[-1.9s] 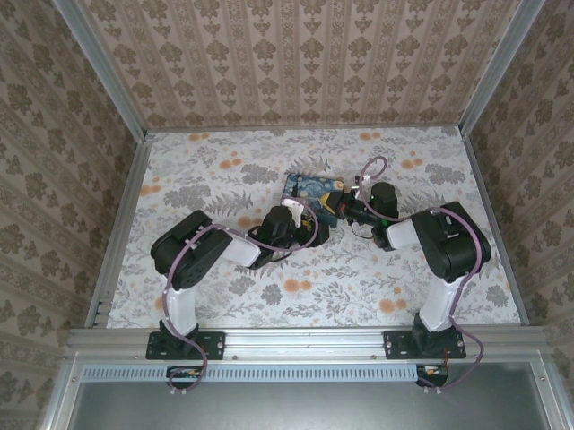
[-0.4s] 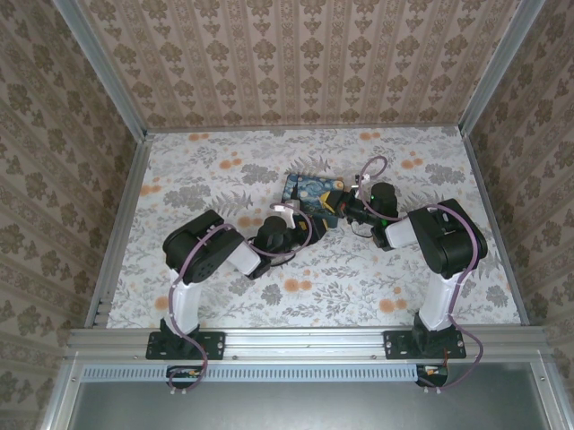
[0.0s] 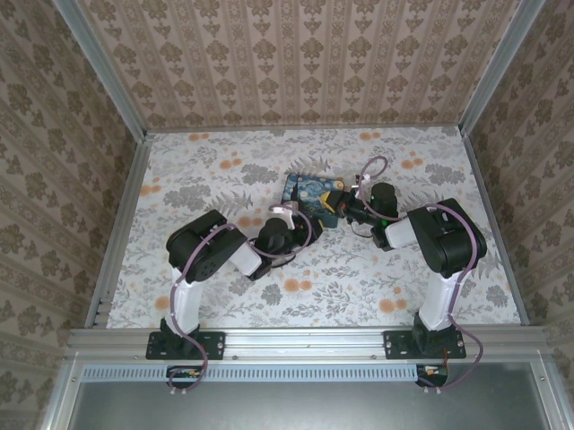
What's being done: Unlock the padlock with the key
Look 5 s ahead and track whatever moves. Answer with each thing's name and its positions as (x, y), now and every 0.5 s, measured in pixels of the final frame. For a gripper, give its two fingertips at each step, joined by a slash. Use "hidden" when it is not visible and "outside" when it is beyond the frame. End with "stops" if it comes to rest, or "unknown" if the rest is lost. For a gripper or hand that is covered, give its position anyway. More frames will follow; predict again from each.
small blue padlock: hidden hidden hidden (316, 219) (318, 220) (318, 220) (318, 220) (318, 219) (318, 215) (319, 209) (319, 207)
small metal key: (322, 206) (323, 205) (327, 209) (331, 233) (328, 239) (326, 233) (325, 229) (324, 226) (325, 222) (326, 217) (326, 215)
robot's left gripper: (313, 225)/(322, 223) (315, 224)/(316, 224) (314, 222)/(314, 222) (314, 219)/(314, 218) (317, 219)/(317, 219) (318, 219)/(318, 218) (317, 219)/(318, 219) (317, 219)/(318, 219) (317, 216)/(318, 215) (320, 207)/(321, 206) (320, 203)/(320, 203)
robot's right gripper: (322, 197)/(322, 197) (324, 196)/(324, 196) (327, 195)/(327, 195) (332, 231)/(333, 231) (328, 235)/(328, 235) (326, 227)/(326, 228) (325, 222)/(326, 222) (325, 220)/(325, 221) (325, 216)/(325, 216) (327, 208)/(327, 208) (326, 203)/(326, 204)

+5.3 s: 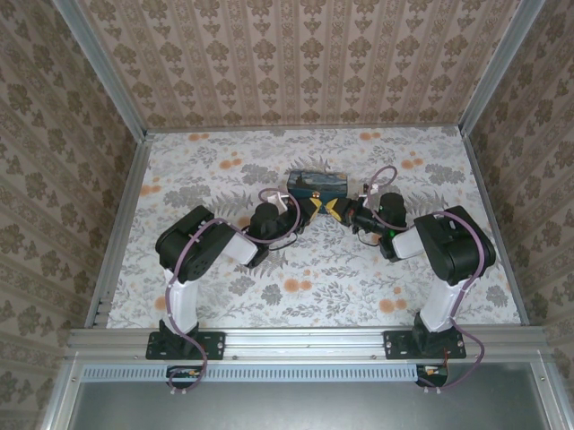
robot's right gripper: (328, 204)/(328, 204) (332, 205)/(332, 206) (333, 205)/(333, 206) (333, 203)/(333, 203) (338, 213)/(338, 213) (337, 211)/(337, 211) (335, 205)/(335, 205) (334, 203)/(334, 204) (333, 203)/(334, 203) (335, 203)/(335, 203) (332, 199)/(332, 200)

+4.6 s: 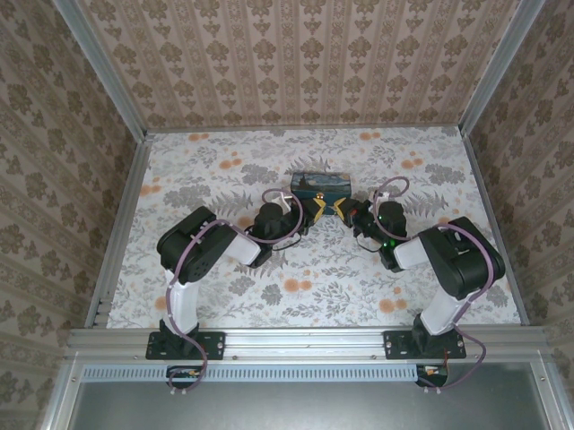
small blue padlock: (323, 206) (320, 204) (321, 203) (322, 205) (319, 206) (316, 207) (312, 208) stops
small metal key: (333, 209) (329, 208) (327, 212) (327, 227) (327, 230) (327, 230) (327, 229) hidden hidden hidden hidden
robot's left gripper: (324, 206)/(324, 205) (321, 203)/(321, 202) (321, 202)/(321, 201) (323, 204)/(323, 203) (320, 206)/(320, 205) (314, 215)/(315, 214) (311, 215)/(314, 205) (303, 214)/(307, 200) (288, 204)/(291, 190) (284, 200)/(287, 186) (278, 196)/(287, 184)
robot's right gripper: (335, 203)/(335, 203) (332, 200)/(331, 200) (329, 203)/(329, 204) (329, 202)/(329, 203) (334, 209)/(334, 209) (328, 214)/(332, 220) (327, 203)/(334, 211) (326, 224)/(339, 230) (320, 229)/(336, 232) (318, 230)/(331, 231) (326, 232)/(327, 232)

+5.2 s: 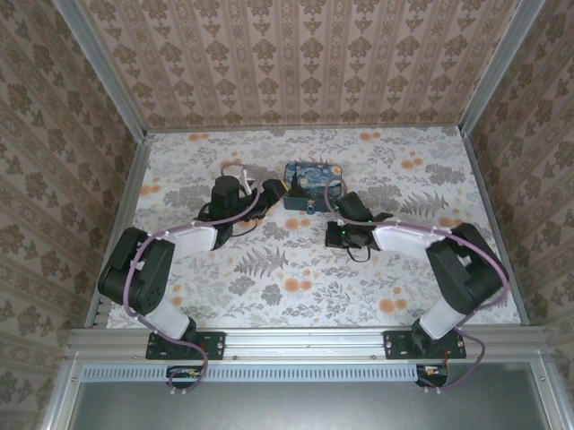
small metal key: hidden (317, 219) (309, 205) (307, 203) (306, 204) (305, 204) (305, 204) (305, 204) (306, 203) (307, 201) (308, 197)
robot's left gripper: (276, 200)/(287, 188) (289, 203)/(301, 194) (295, 203)/(304, 191) (311, 213)/(314, 195) (315, 204)/(314, 188) (312, 200)/(312, 191) (310, 198)/(309, 192) (310, 196)/(309, 193) (309, 195)/(309, 195) (305, 193)/(305, 193) (307, 189)/(307, 189)
robot's right gripper: (329, 238)/(330, 238) (320, 217)/(320, 217) (313, 208)/(314, 208) (312, 203)/(312, 204) (307, 206)/(308, 207) (307, 207)/(308, 207) (308, 207)/(308, 207) (308, 207)/(308, 208) (308, 208)/(309, 209) (315, 206)/(321, 209) (318, 200)/(323, 203)

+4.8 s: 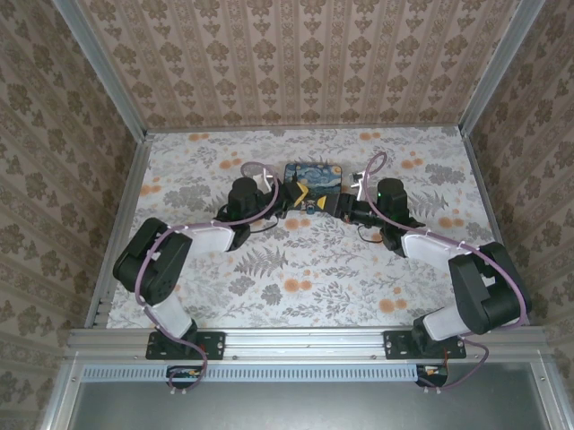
small metal key: (309, 199) (306, 194) (304, 190) (304, 186) (303, 185) (302, 185) (302, 186) (303, 192) (305, 199) stops
robot's left gripper: (306, 190)/(306, 190) (305, 187)/(305, 187) (303, 175)/(303, 175) (303, 176)/(303, 176) (303, 176)/(303, 176) (302, 175)/(302, 175) (302, 178)/(305, 173) (295, 186)/(299, 178) (291, 193)/(296, 183) (299, 198)/(303, 191) (303, 196)/(304, 193)
robot's right gripper: (318, 202)/(324, 205) (317, 197)/(321, 206) (312, 190)/(311, 204) (304, 185)/(301, 199) (303, 183)/(301, 191) (301, 185)/(301, 185) (302, 186)/(302, 186) (304, 187)/(304, 188) (309, 195)/(310, 196) stops

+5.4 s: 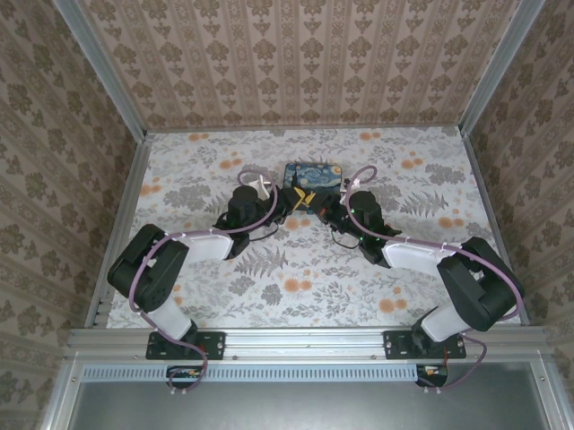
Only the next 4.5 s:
small metal key: (303, 201) (302, 200) (301, 199) (300, 198) (303, 196) (303, 194) (302, 192) stops
robot's left gripper: (304, 194)/(304, 194) (304, 196)/(304, 194) (305, 195)/(305, 195) (297, 190)/(297, 190) (302, 186)/(302, 186) (304, 185)/(304, 185) (302, 183)/(302, 183) stops
robot's right gripper: (308, 199)/(308, 199) (307, 199)/(308, 200) (308, 199)/(308, 200) (329, 202)/(334, 207) (310, 191)/(313, 195) (303, 191)/(305, 194) stops

